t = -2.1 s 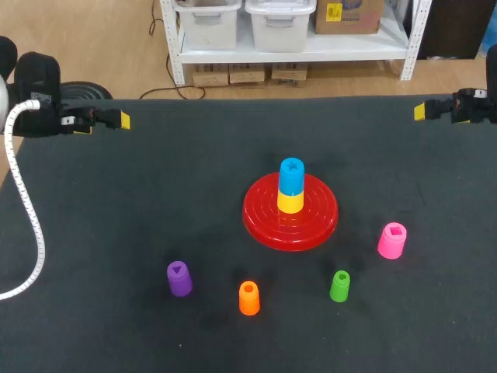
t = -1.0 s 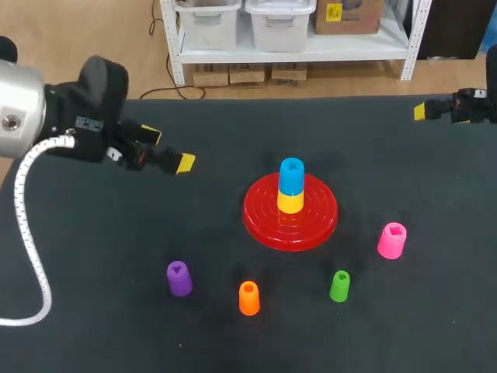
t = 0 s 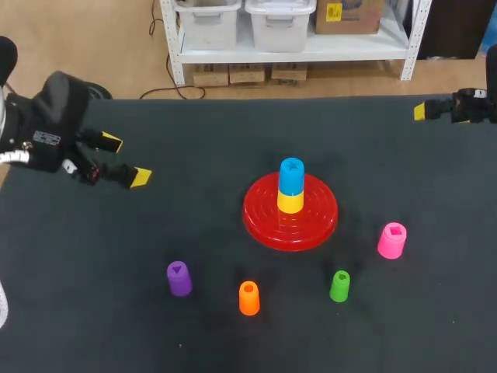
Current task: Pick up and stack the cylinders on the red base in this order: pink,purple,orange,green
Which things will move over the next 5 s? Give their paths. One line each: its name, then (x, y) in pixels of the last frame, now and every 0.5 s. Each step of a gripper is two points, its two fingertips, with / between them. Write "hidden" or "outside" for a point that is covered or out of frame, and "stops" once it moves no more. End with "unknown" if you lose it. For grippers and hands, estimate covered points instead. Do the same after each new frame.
robot's left gripper: (119, 147)/(145, 177) (113, 160)/(118, 205) (120, 171)/(106, 217) (127, 173)/(115, 217) stops
robot's right gripper: (417, 115)/(452, 118) (417, 115)/(452, 118) (417, 115)/(452, 118) (417, 115)/(452, 118) (421, 113)/(456, 111) (410, 150)/(448, 134) (397, 196)/(438, 170) (385, 227)/(426, 200) (384, 235)/(423, 210) (379, 245)/(417, 221) (378, 249)/(415, 226)

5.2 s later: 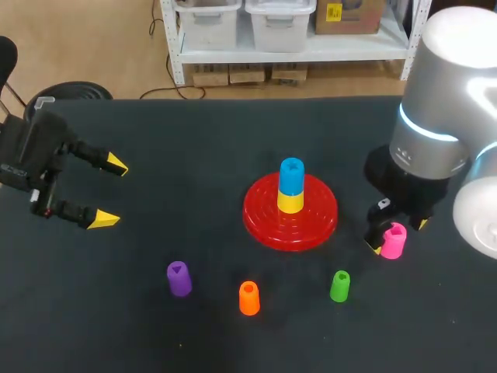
pink cylinder: (392, 241) (392, 213) (392, 186) (367, 162) (330, 146) (308, 155) (298, 155) (295, 158) stops
robot's right gripper: (377, 249)/(414, 226) (388, 242)/(404, 232) (391, 202)/(407, 191) (364, 146)/(377, 133) (325, 146)/(335, 132) (303, 155)/(313, 141) (297, 157)/(306, 143) (293, 160)/(302, 146) (293, 157)/(302, 143) (293, 159)/(301, 146) (289, 161)/(297, 147)

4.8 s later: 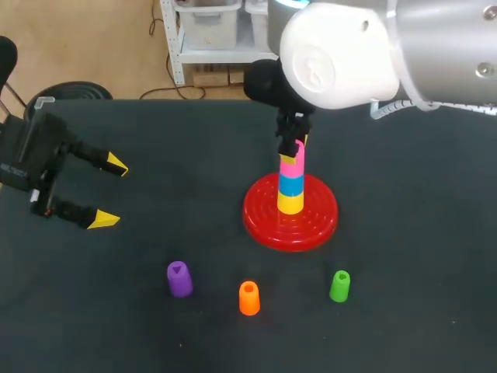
robot's right gripper: (291, 161)/(299, 148) (286, 156)/(297, 140) (312, 146)/(339, 116) (322, 178)/(345, 142) (320, 183)/(343, 146) (281, 207)/(290, 161) (233, 240)/(232, 198) (225, 237)/(225, 197) (209, 254)/(208, 213) (192, 274)/(187, 234) (185, 282)/(179, 242)

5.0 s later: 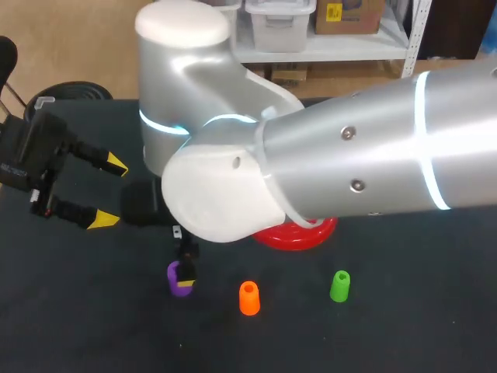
purple cylinder: (179, 279) (179, 279) (179, 279) (179, 279) (179, 279) (180, 279) (180, 276) (186, 263) (206, 225) (239, 181) (275, 138)
robot's right gripper: (185, 282)/(179, 242) (181, 287)/(175, 246) (182, 289)/(176, 248) (183, 291)/(177, 251) (183, 291)/(177, 251) (182, 288)/(177, 253) (181, 278)/(179, 263) (187, 266)/(186, 251) (206, 229)/(205, 214) (246, 157)/(247, 140) (282, 121)/(284, 106)

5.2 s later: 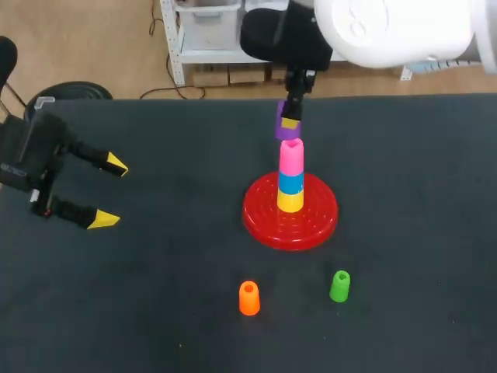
purple cylinder: (289, 120) (293, 130) (293, 133) (293, 134) (293, 134) (292, 133) (292, 133) (293, 134) (293, 134) (294, 134) hidden
robot's right gripper: (290, 125)/(293, 110) (295, 133)/(298, 119) (294, 137)/(296, 123) (294, 137)/(297, 124) (293, 136)/(296, 122) (293, 137)/(295, 123) (294, 136)/(297, 123) (295, 138)/(298, 125) (285, 138)/(292, 105) (291, 174)/(302, 131) (296, 230)/(316, 184)

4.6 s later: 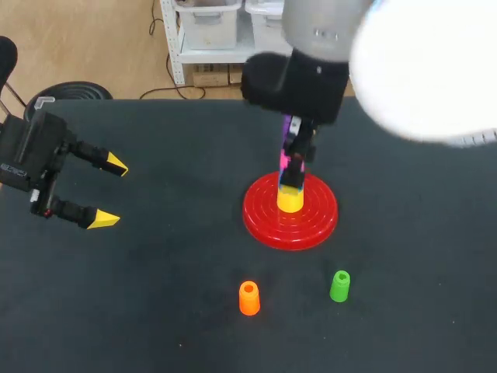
robot's right gripper: (291, 190)/(303, 146) (302, 237)/(323, 192) (311, 267)/(337, 227) (320, 280)/(347, 242) (326, 282)/(353, 244) (329, 278)/(359, 243) (306, 265)/(334, 225) (307, 263)/(338, 226) (276, 280)/(303, 239) (251, 301)/(274, 257) (244, 312)/(263, 268)

